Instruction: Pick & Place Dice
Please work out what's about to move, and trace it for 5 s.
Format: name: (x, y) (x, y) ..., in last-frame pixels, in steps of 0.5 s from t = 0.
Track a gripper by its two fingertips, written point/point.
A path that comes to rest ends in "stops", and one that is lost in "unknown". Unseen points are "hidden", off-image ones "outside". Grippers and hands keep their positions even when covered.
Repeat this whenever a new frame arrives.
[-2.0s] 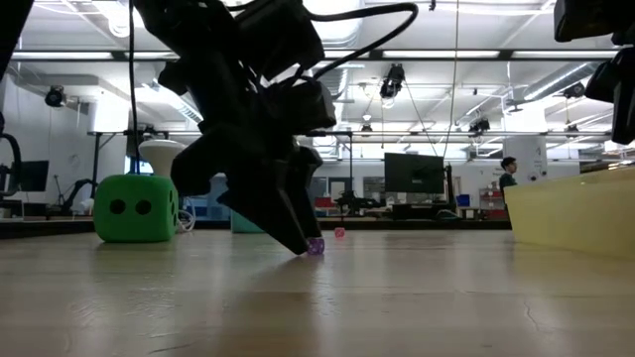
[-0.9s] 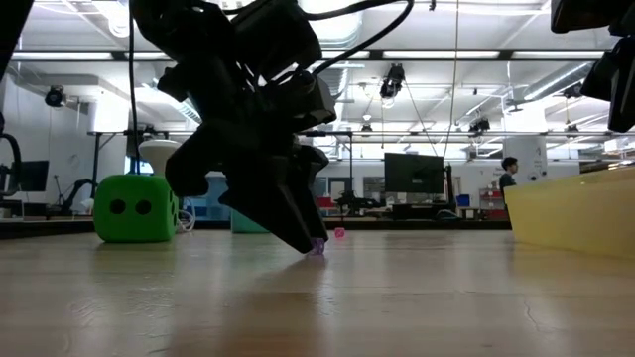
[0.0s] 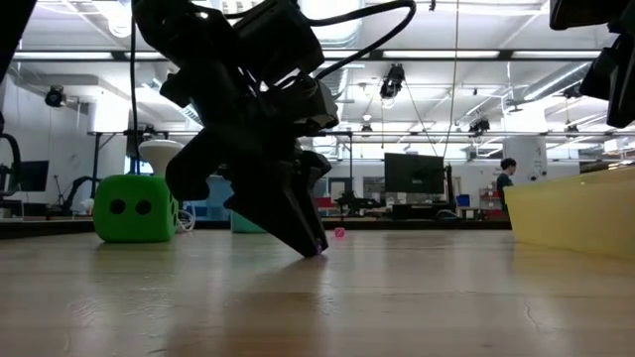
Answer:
robot's left gripper: (320, 255)/(310, 261) (312, 260)/(309, 262) (322, 219)/(321, 218) outside outside outside outside outside outside stops
robot's right gripper: (630, 112)/(619, 124) (626, 100)/(613, 113) (593, 84)/(581, 95) outside outside outside outside outside outside outside outside

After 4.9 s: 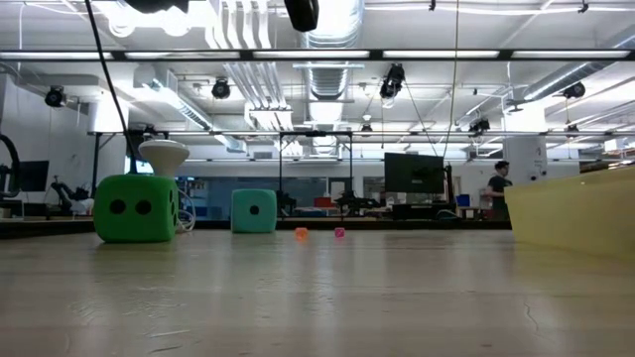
robot's left gripper: outside outside outside outside outside (317, 15)/outside (295, 49)/(295, 21) (292, 47)/(292, 19) (291, 49)/(291, 22) (291, 45)/(290, 17) (256, 91)/(265, 86)
robot's right gripper: outside outside outside outside outside outside outside outside outside outside (612, 44)/(602, 52)

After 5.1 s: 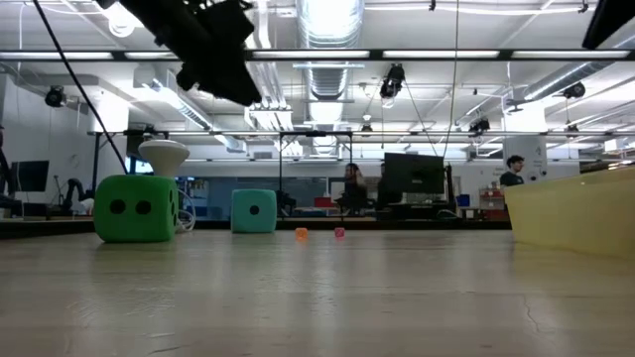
robot's left gripper: (252, 104)/(261, 101) (263, 140)/(273, 147) (267, 173)/(267, 188) (262, 175)/(263, 192) (262, 183)/(257, 201) (259, 188)/(260, 207) (255, 198)/(256, 218) (252, 206)/(254, 215) (241, 201)/(241, 210) (247, 186)/(246, 188) (274, 151)/(274, 151)
robot's right gripper: (597, 40)/(590, 48) (580, 60)/(574, 63) (585, 89)/(579, 88) (588, 102)/(582, 100) (587, 103)/(582, 101) (587, 105)/(582, 104) (588, 105)/(583, 104) (600, 107)/(594, 107) (595, 105)/(590, 105) (594, 101)/(588, 102) (539, 23)/(527, 31)

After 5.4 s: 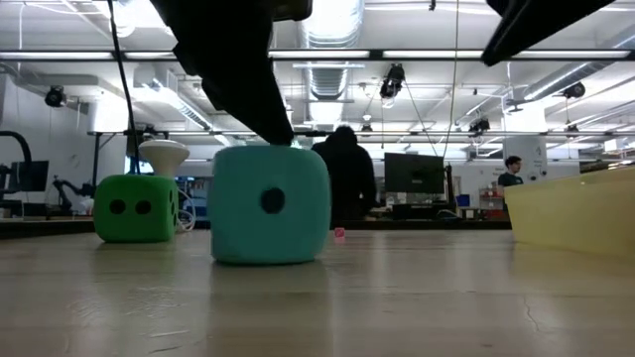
large teal die: (270, 205) (273, 206) (273, 206) (274, 206) (277, 206) (301, 191) (330, 172) (359, 154) hidden hidden hidden
robot's left gripper: (285, 146)/(286, 140) (276, 45)/(276, 2) outside (213, 5)/outside (214, 6)/outside (214, 6)/outside (213, 7)/outside (213, 9)/outside stops
robot's right gripper: (497, 58)/(486, 63) (440, 41)/(413, 40) (341, 79)/(323, 62) (286, 158)/(271, 127) (290, 223)/(276, 190) (290, 236)/(284, 222) (306, 181)/(302, 174) (357, 111)/(354, 109) (463, 46)/(460, 46) (626, 58)/(624, 58) outside

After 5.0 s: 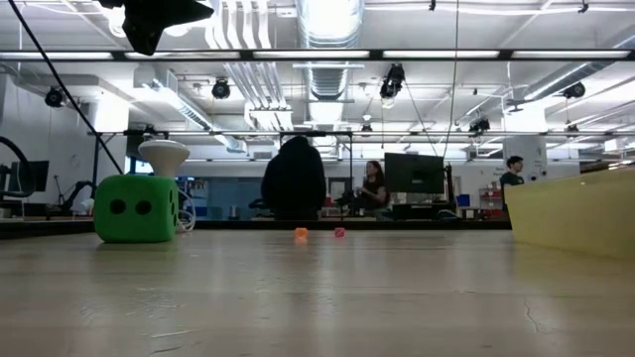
large green die: (136, 208) (136, 208) (136, 208) (136, 208) (136, 208) (136, 208) (136, 208) (136, 208) (145, 208) (148, 209) (203, 208)
robot's left gripper: (212, 11)/outside (212, 13)/outside (212, 14)/outside (211, 16)/outside (205, 23)/outside (167, 105)/(166, 101) (154, 140)/(138, 152) (148, 160)/(125, 185) (153, 180)/(138, 209) (154, 193)/(152, 198) (205, 185)/(205, 187)
robot's right gripper: outside outside outside outside outside outside outside outside outside outside outside/(605, 5)

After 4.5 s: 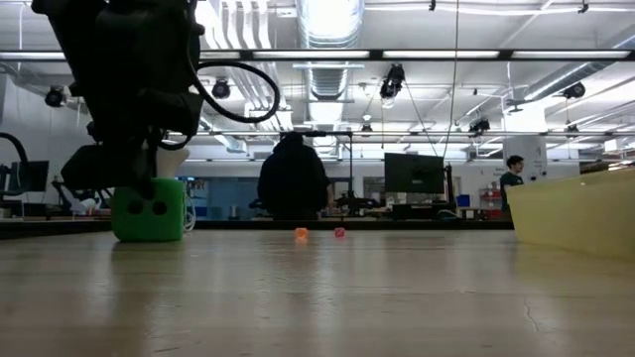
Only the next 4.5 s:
large green die: (148, 209) (203, 208) (258, 208) (278, 208) (277, 208) (277, 208) (277, 208) (274, 208) (268, 208) (262, 208)
robot's left gripper: (154, 193)/(152, 198) (205, 185)/(205, 187) (254, 214)/(254, 215) (274, 133)/(274, 133) (247, 39)/(253, 25) (228, 98)/(235, 86) (229, 104)/(235, 94) (227, 108)/(233, 99) stops
robot's right gripper: outside outside/(605, 5) outside outside/(521, 3) (423, 8)/(408, 15) (375, 105)/(352, 95) (323, 159)/(300, 138) (317, 180)/(292, 158) (300, 209)/(277, 184) (289, 201)/(287, 199)

